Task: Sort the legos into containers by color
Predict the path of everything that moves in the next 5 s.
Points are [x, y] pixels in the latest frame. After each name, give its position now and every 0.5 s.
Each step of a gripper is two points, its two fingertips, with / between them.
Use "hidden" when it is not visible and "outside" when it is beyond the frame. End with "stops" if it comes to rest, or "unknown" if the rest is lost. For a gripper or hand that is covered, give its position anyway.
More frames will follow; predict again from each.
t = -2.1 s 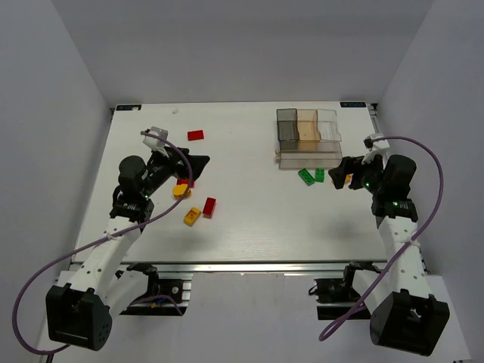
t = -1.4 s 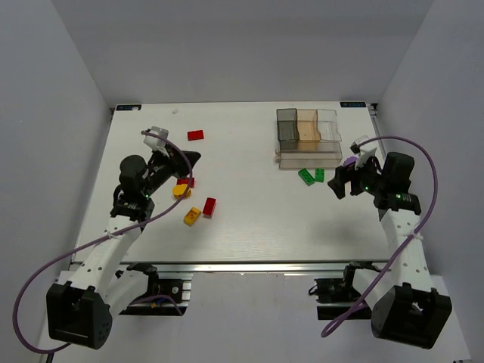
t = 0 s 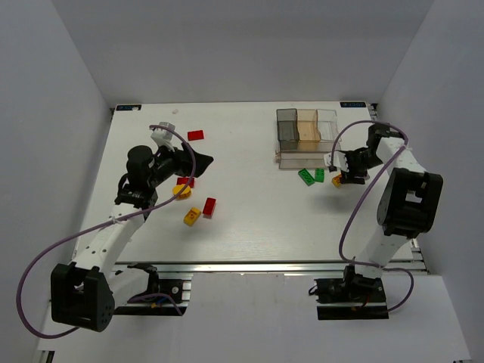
orange-yellow rectangular brick: [341, 180] [340, 180] [339, 184] [336, 174] [331, 132] [326, 119] [325, 125] stops
rounded yellow brick: [181, 191] [181, 191] [181, 191] [181, 191] [181, 191] [181, 191] [181, 191] [181, 191] hidden [182, 194] [198, 185]
robot's left gripper: [195, 154]/[212, 158] [196, 156]/[213, 159] [196, 157]/[213, 160] [196, 157]/[213, 160] [197, 158]/[214, 161] [197, 159]/[214, 162] [203, 160]/[209, 160] [175, 180]/[196, 176] [168, 202]/[190, 197] [173, 195]/[190, 192] [183, 192]/[200, 188]
robot's right gripper: [344, 183]/[341, 167] [343, 189]/[338, 174] [343, 183]/[339, 174] [337, 187]/[334, 180] [330, 134]/[335, 128] [327, 125]/[335, 121] [327, 126]/[328, 125] [302, 156]/[312, 143] [303, 167]/[315, 154] [304, 166]/[316, 153] [310, 160]/[312, 158]

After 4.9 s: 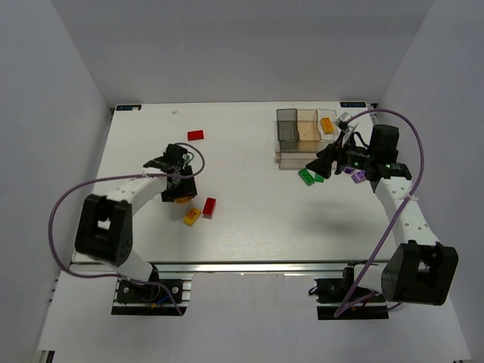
rounded yellow brick: [182, 197] [253, 144] [301, 127] [313, 125] [311, 148] [312, 161] [311, 157] [310, 151] [319, 126] [326, 123] [327, 124]
robot's left gripper: [175, 200]/[192, 196] [247, 148]/[259, 149] [301, 128]/[308, 133] [312, 123]/[320, 132] [305, 148]/[310, 165] [313, 153]/[317, 172] [312, 150]/[317, 168] [306, 146]/[314, 170] [280, 129]/[296, 149] [232, 159]/[255, 170] [205, 187]/[230, 190]
robot's right gripper: [306, 164]/[316, 155] [328, 152]/[328, 152] [346, 145]/[346, 145] [342, 148]/[350, 147] [325, 137]/[335, 136] [307, 153]/[320, 152] [308, 162]/[315, 161] [307, 159]/[315, 158] [318, 131]/[326, 130] [325, 122]/[334, 121] [320, 127]/[337, 124]

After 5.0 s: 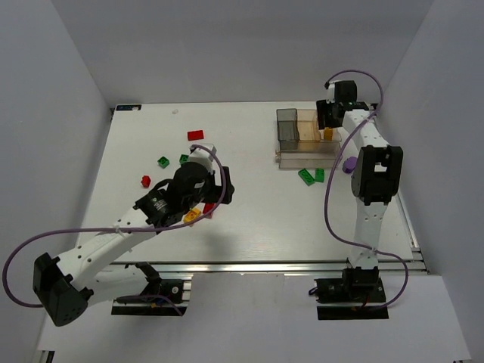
yellow brick with red marking: [192, 216] [192, 216] [192, 216] [192, 216] [192, 216] [208, 181] [247, 176] [261, 187] [255, 178] hidden hidden
robot's left gripper: [208, 184]/[233, 187] [195, 207]/[211, 207] [180, 218]/[201, 217] [181, 217]/[199, 218] [187, 217]/[197, 218] [197, 197]/[206, 198] [244, 178]/[248, 185] [261, 189]/[262, 197] [250, 172]/[254, 181] [253, 172]/[258, 181] [256, 167]/[261, 176]
robot's right gripper: [321, 126]/[337, 124] [299, 148]/[301, 145] [296, 171]/[297, 154] [298, 173]/[298, 156] [303, 171]/[303, 154] [303, 173]/[303, 154] [283, 169]/[284, 161] [273, 185]/[273, 170] [262, 174]/[268, 167] [258, 172]/[267, 166] [257, 172]/[263, 169]

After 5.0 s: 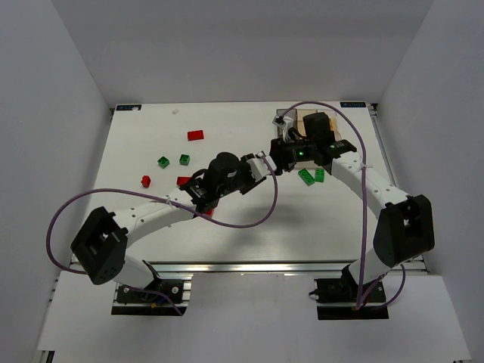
yellow brick with red marking: hidden hidden [284, 134] [318, 126] [327, 123] [327, 125] [327, 133] stops
robot's left gripper: [256, 167]/[261, 176] [256, 165]/[265, 178] [237, 153]/[257, 172] [205, 173]/[228, 187] [198, 170]/[223, 183] [197, 171]/[221, 184] [196, 171]/[221, 183] [199, 180]/[215, 185] [193, 188]/[217, 192] [198, 197]/[219, 201] [197, 203]/[218, 206]
robot's right gripper: [257, 172]/[263, 169] [258, 172]/[261, 170] [278, 141]/[282, 139] [312, 120]/[317, 119] [329, 119]/[335, 118] [329, 122]/[335, 121] [319, 122]/[334, 120] [299, 150]/[311, 137] [310, 155]/[311, 154] [308, 164]/[317, 156] [312, 163]/[322, 155]

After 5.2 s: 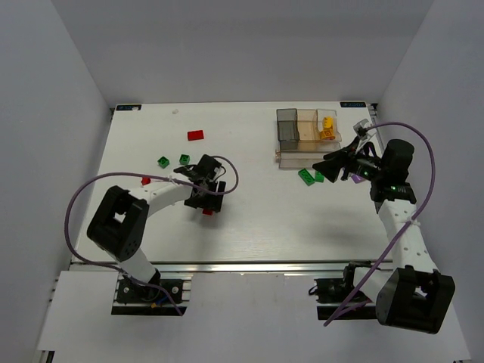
red rectangular brick: [209, 206] [205, 205] [249, 142] [283, 108] [290, 111] [286, 113] [286, 122] [285, 131] stops
robot's left gripper: [197, 207]/[217, 210] [201, 207]/[210, 209] [244, 140]/[253, 142] [285, 122]/[292, 122] [292, 112]/[298, 112] [285, 121]/[291, 121] [282, 122]/[293, 121] [283, 118]/[283, 118] [202, 149]/[225, 145] [183, 187]/[202, 175] [188, 177]/[197, 161]
robot's right gripper: [313, 164]/[323, 156] [315, 163]/[325, 155] [330, 154]/[330, 154] [337, 152]/[337, 152] [338, 153]/[338, 153] [339, 153]/[339, 153] [341, 154]/[341, 154] [332, 158]/[343, 155] [324, 163]/[339, 158] [320, 166]/[335, 160] [320, 166]/[335, 160]

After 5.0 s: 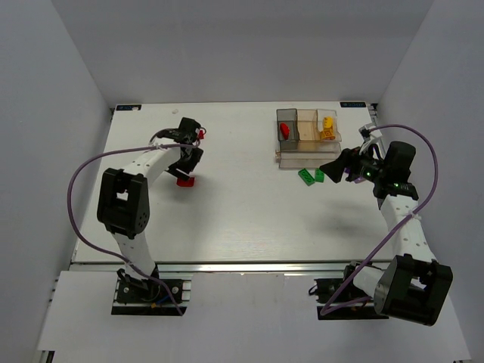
red rectangular brick: [185, 182] [185, 182] [185, 182] [186, 182] [193, 178] [241, 142] [273, 118] [286, 118] [286, 125] stops
robot's left gripper: [187, 178]/[196, 162] [182, 189]/[190, 173] [182, 190]/[189, 174] [183, 187]/[188, 176] [188, 185]/[192, 177] [247, 138]/[251, 134] [283, 116]/[287, 115] [284, 117]/[289, 116] [280, 117]/[289, 115] [247, 121]/[248, 121] [161, 168]/[183, 158]
robot's right gripper: [320, 166]/[335, 160] [320, 166]/[335, 160] [321, 166]/[336, 160] [321, 166]/[336, 160] [322, 165]/[337, 160] [331, 162]/[331, 162] [332, 162]/[332, 162] [331, 162]/[331, 162] [331, 162]/[332, 162] [304, 174]/[314, 160] [285, 169]/[294, 156]

